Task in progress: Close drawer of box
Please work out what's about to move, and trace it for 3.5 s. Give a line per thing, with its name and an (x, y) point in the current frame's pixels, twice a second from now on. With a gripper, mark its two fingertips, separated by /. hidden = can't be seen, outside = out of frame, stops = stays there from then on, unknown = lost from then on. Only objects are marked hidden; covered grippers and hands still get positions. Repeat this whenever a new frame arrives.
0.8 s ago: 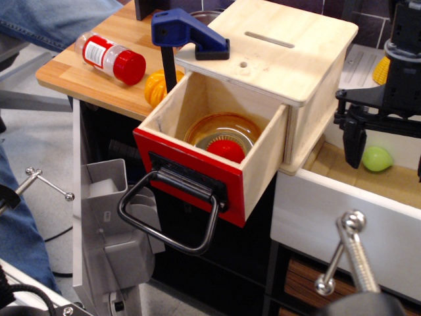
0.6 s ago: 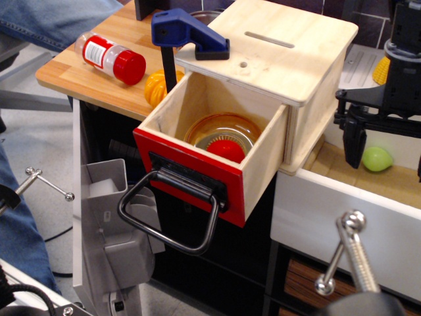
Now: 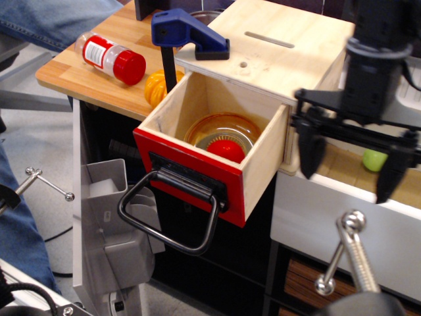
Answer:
wooden drawer with red front and black handle: (212, 149) (212, 149) (212, 149) (218, 134) (229, 119) (238, 109) stops
transparent orange bowl: (223, 144) (223, 144) (223, 144) (229, 129) hidden hidden hidden hidden
round red toy: (226, 153) hidden (226, 153) (229, 136) hidden hidden hidden hidden
black robot gripper: (308, 178)/(381, 203) (191, 194)/(251, 226) (151, 178)/(202, 207) (144, 140)/(191, 162) (173, 111)/(220, 128) (199, 95)/(247, 110) (189, 117)/(238, 133) (178, 139)/(229, 157)

